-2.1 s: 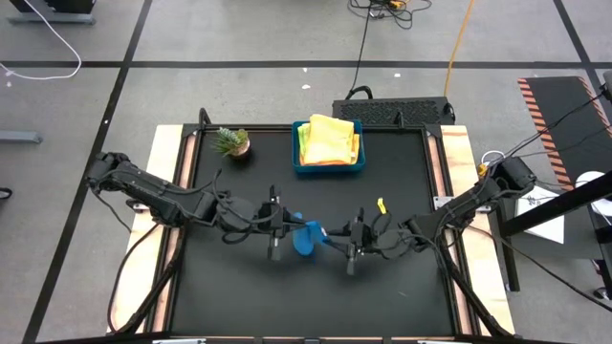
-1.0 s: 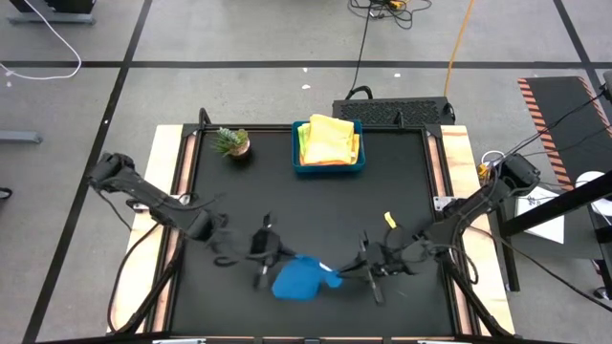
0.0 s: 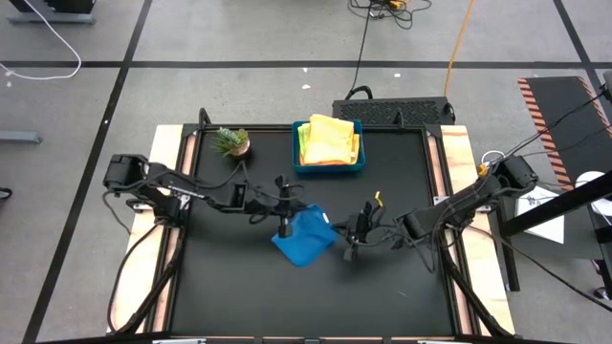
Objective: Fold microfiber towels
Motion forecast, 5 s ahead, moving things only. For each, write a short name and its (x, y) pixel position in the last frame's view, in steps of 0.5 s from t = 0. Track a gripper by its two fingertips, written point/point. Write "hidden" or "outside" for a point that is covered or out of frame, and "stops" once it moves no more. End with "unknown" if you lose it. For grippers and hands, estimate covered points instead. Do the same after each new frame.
blue microfiber towel: (304, 236) (299, 238) (295, 239) (295, 240) (293, 242) (290, 245) (293, 250) (301, 257) stops
left gripper: (310, 208)/(310, 205) (294, 218)/(294, 214) (279, 228)/(279, 225) (273, 248)/(279, 237) (272, 252)/(280, 240) (273, 252)/(280, 240) (279, 247)/(287, 233) (288, 237)/(297, 221) (290, 243)/(301, 230) (295, 248)/(302, 238) (295, 246)/(300, 239)
right gripper: (330, 227)/(331, 225) (316, 245)/(317, 242) (303, 260)/(304, 257) (306, 248)/(307, 238) (306, 243)/(307, 235) (305, 240)/(306, 236) (305, 243)/(305, 240) (306, 249)/(306, 247) (307, 251)/(307, 248) (308, 251)/(308, 248) (313, 252)/(312, 244)

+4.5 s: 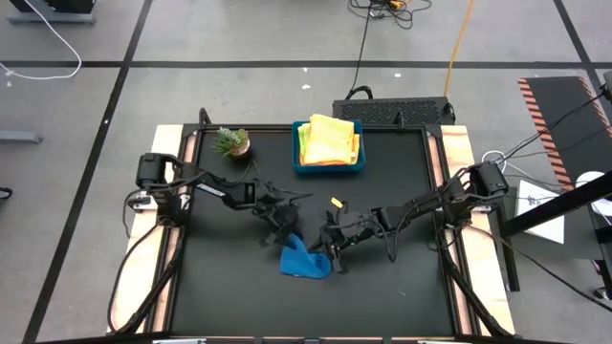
blue microfiber towel: (303, 260) (305, 259) (307, 258) (308, 258) (311, 239) (315, 206) (319, 174) (321, 160) (322, 151) (324, 144) (322, 158)
left gripper: (295, 248)/(302, 238) (295, 246)/(300, 239) (295, 243)/(298, 241) (298, 244)/(300, 242) (299, 226)/(301, 224) (299, 196)/(300, 193) (305, 164)/(305, 161) (309, 149)/(309, 146) (312, 138)/(312, 135) (315, 131)/(315, 128) (314, 143)/(314, 140)
right gripper: (308, 251)/(308, 248) (313, 252)/(312, 244) (318, 252)/(317, 239) (318, 245)/(317, 240) (322, 228)/(321, 225) (328, 203)/(328, 200) (334, 170)/(334, 167) (336, 154)/(335, 152) (336, 143)/(335, 140) (337, 136)/(336, 133) (336, 151)/(335, 148)

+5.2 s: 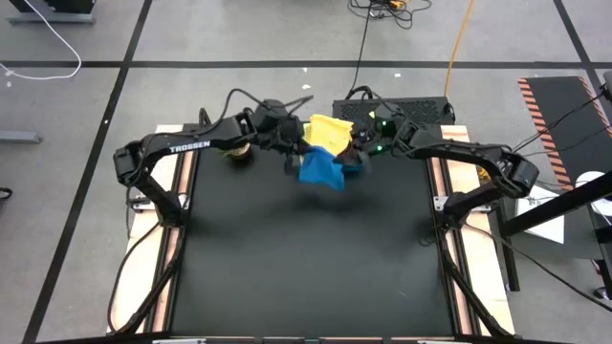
blue microfiber towel: (321, 168) (324, 155) (327, 147) (330, 145) stops
left gripper: (313, 151)/(313, 148) (316, 138)/(316, 136) (318, 132)/(318, 129) (316, 137)/(318, 129) (298, 149)/(302, 135) (263, 166)/(266, 158) (235, 183)/(237, 180) (232, 195)/(233, 192) (239, 204)/(240, 202) (239, 209)/(240, 206) (239, 211)/(240, 208)
right gripper: (335, 161)/(334, 159) (338, 147)/(337, 144) (342, 138)/(341, 135) (346, 136)/(345, 130) (356, 143)/(356, 132) (375, 162)/(375, 155) (387, 178)/(387, 175) (388, 180)/(388, 177) (384, 187)/(384, 184) stops

